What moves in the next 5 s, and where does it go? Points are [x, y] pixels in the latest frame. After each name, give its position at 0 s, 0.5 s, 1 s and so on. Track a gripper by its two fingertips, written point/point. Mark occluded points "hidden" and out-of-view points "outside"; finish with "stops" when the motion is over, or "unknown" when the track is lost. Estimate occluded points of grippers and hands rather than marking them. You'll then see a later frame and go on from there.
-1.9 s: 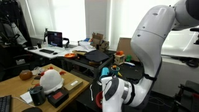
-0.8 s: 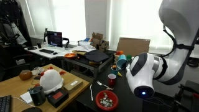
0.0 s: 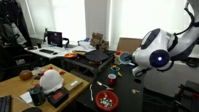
large blue plastic cup: [125, 58] [121, 54] [122, 55] [122, 55] [122, 55] [122, 55] [122, 55] [122, 58] [125, 67] [131, 81] [142, 98]
gripper: [130, 57]/[130, 57] [125, 54]/[124, 54] [126, 55]/[125, 55] [126, 55]/[125, 55] [126, 55]/[125, 55] [126, 55]/[125, 55] [126, 55]/[125, 55] [126, 58]/[126, 59] [130, 68]/[129, 68] [137, 82]/[136, 82] [148, 99]/[147, 99]

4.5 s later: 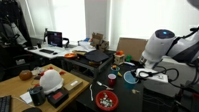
large blue plastic cup: [131, 80] [141, 97] [151, 102] [159, 94] [153, 81] [145, 80] [138, 77] [132, 76] [128, 78] [125, 83] [125, 85]
gripper: [136, 81]/[136, 81] [147, 98]/[147, 98] [156, 103]/[155, 103] [162, 93]/[162, 93] [154, 81]/[154, 81] [145, 80]/[145, 80] [138, 78]/[138, 78] [132, 77]/[132, 77] [126, 77]/[126, 77] [124, 82]/[124, 82] [125, 86]/[125, 86]

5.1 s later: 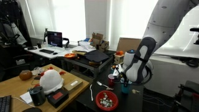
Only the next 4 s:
gripper: [125, 86]/[125, 86] [125, 88]/[125, 85] [126, 87]/[126, 80] [127, 79]/[126, 71] [126, 70]/[122, 63] [130, 70]/[123, 64] [140, 73]/[129, 69] [144, 68]/[133, 65] [139, 64]/[129, 61]

